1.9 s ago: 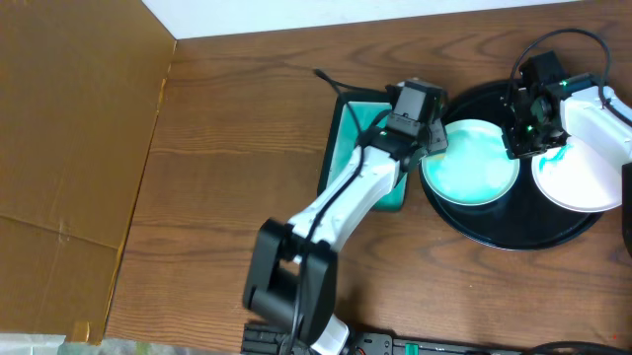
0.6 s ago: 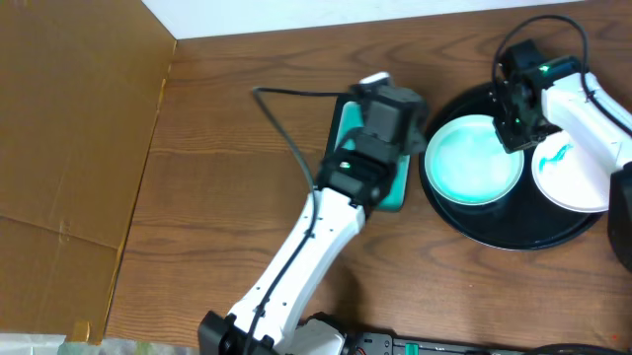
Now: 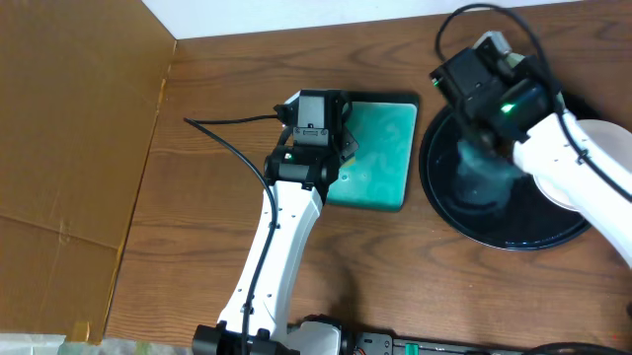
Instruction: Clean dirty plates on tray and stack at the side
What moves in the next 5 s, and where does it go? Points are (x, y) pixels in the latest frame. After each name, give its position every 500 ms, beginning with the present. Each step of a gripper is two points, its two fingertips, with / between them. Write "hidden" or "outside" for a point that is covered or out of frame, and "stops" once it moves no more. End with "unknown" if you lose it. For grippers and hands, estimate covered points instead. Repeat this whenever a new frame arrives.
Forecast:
mint green plate: (521, 87) (556, 78) (591, 68) (626, 59) hidden hidden hidden hidden hidden hidden hidden
white plate: (584, 166) (584, 166) (584, 166) (584, 166) (584, 166) (584, 166) (584, 166) (582, 165) (560, 155) (526, 139) (502, 160)
green and yellow sponge: (343, 149) (343, 149) (343, 149) (343, 149) (343, 149) (344, 150) (345, 150) (345, 150) (352, 147) (364, 143) (432, 145)
left gripper: (334, 144)/(349, 147) (334, 144)/(349, 147) (334, 144)/(349, 147) (334, 144)/(349, 147) (334, 144)/(349, 147) (335, 145)/(350, 148) (336, 145)/(351, 148) (336, 145)/(351, 148) (342, 142)/(356, 145) (352, 137)/(366, 139) (420, 137)/(432, 145)
right gripper: (506, 67)/(513, 61) outside outside outside outside outside (610, 161)/(618, 166) (616, 167)/(623, 172) (603, 159)/(609, 164) (575, 139)/(581, 145) (544, 156)/(550, 161)

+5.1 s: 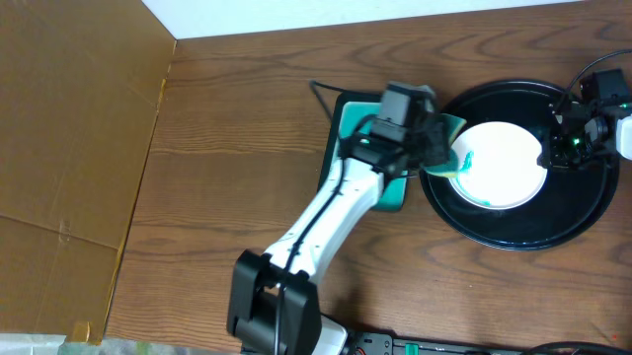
white plate: (498, 165) (498, 165) (498, 165) (498, 165) (497, 164) (504, 147) (524, 114) (545, 93) (553, 106) hidden hidden
green and yellow sponge: (445, 145) (464, 157) (476, 162) (477, 159) (468, 148) (425, 140) (381, 149) (372, 153) (372, 153) (372, 153) (373, 147)
left gripper: (433, 137)/(445, 146) (456, 149)/(468, 158) (470, 155)/(482, 164) (471, 151)/(484, 160) (461, 141)/(474, 149) (417, 134)/(431, 140) (373, 143)/(388, 147) (366, 147)/(381, 150) stops
right gripper: (538, 160)/(544, 165) (538, 160)/(544, 165) (538, 160)/(544, 165) (538, 159)/(544, 165) (539, 159)/(544, 165) (540, 139)/(546, 144) (542, 97)/(548, 98) (544, 71)/(549, 62) (579, 98)/(589, 104) outside outside

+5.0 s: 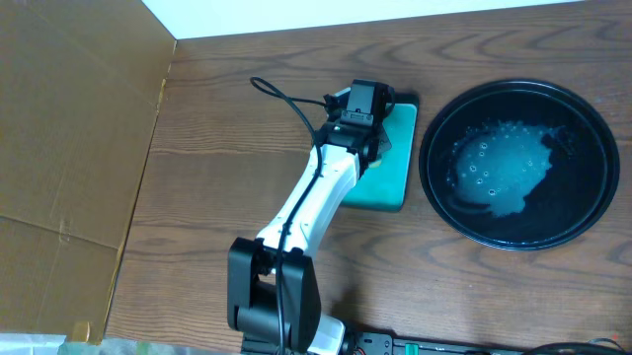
green and yellow sponge: (373, 147) (364, 158) (357, 156) stops
left gripper: (367, 142)/(382, 145) (355, 153)/(372, 156) (300, 136)/(336, 143) (296, 142)/(334, 146) (294, 144)/(333, 147) (294, 144)/(333, 147) (294, 144)/(333, 147) (294, 144)/(333, 147) (291, 155)/(333, 159) (289, 189)/(338, 190) (299, 192)/(345, 194)
right gripper: outside outside (603, 183)/(630, 187) (589, 200)/(629, 203) (589, 201)/(630, 217) (600, 208)/(630, 227) (620, 203)/(630, 227) (627, 201)/(630, 227) stops

